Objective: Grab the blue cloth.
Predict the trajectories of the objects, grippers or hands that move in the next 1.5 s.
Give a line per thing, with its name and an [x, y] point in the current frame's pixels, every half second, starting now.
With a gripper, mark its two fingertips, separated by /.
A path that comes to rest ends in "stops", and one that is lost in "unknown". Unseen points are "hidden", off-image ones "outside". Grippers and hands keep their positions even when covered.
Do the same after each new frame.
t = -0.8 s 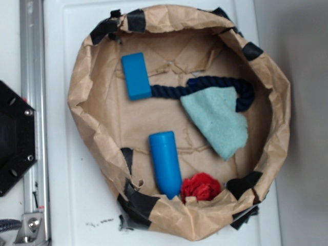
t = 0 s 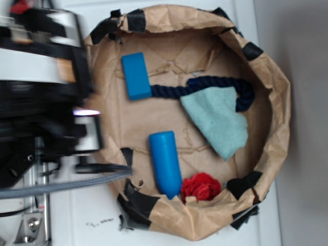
red crumpled ball: [200, 189] [201, 189] [207, 190] [214, 187]
black robot gripper: [79, 33]/[96, 132] [202, 60]/[182, 145] [228, 92]/[197, 164] [237, 97]/[211, 164]

